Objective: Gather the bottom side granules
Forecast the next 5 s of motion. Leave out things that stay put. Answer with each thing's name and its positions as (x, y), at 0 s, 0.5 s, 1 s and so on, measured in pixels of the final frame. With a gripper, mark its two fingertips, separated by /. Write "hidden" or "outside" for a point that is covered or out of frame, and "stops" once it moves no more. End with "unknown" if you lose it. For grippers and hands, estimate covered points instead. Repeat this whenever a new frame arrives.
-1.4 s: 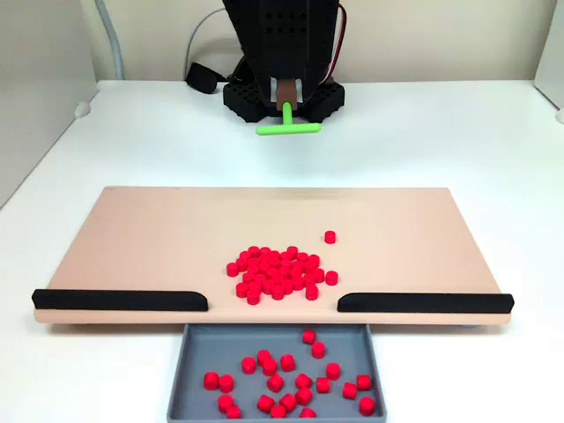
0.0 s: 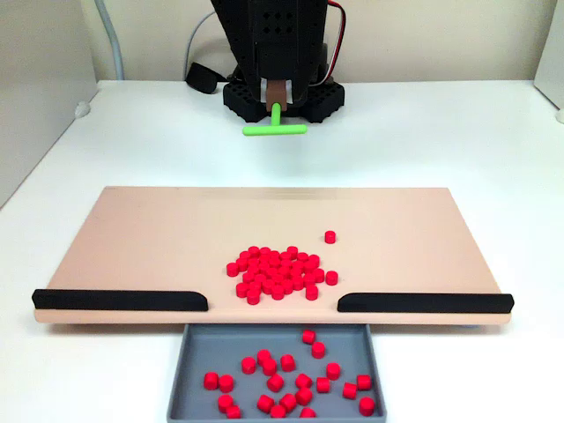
green T-shaped pusher with brown handle: (276, 112) (276, 112) (281, 115) (285, 116) (300, 139) (314, 162) (325, 182) (325, 189) (324, 197) (326, 203) (328, 217)
gripper: (263, 98)/(274, 99) (263, 98)/(274, 99) (269, 100)/(280, 101) (275, 102)/(286, 103) (286, 113)/(297, 114) (310, 148)/(321, 148) (314, 167)/(324, 168) (315, 179)/(325, 179) (313, 181)/(323, 182) (313, 187)/(323, 188) (315, 203)/(326, 203)

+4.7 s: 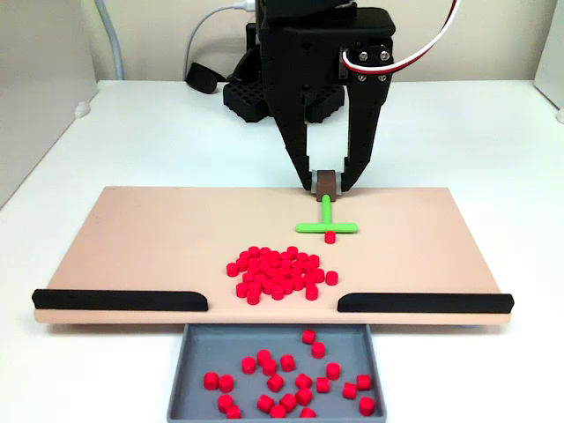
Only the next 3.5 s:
green T-shaped pusher with brown handle: (326, 205) (329, 223) (332, 235) (330, 224) (335, 171) (315, 140) (294, 108) (294, 112)
red cylindrical granule: (330, 237) (330, 255) (332, 268) stops
gripper: (314, 192)/(325, 192) (318, 211)/(329, 211) (318, 223)/(329, 224) (319, 217)/(331, 217) (326, 159)/(338, 159) (282, 94)/(293, 94) (280, 96)/(292, 96) (279, 99)/(290, 99)

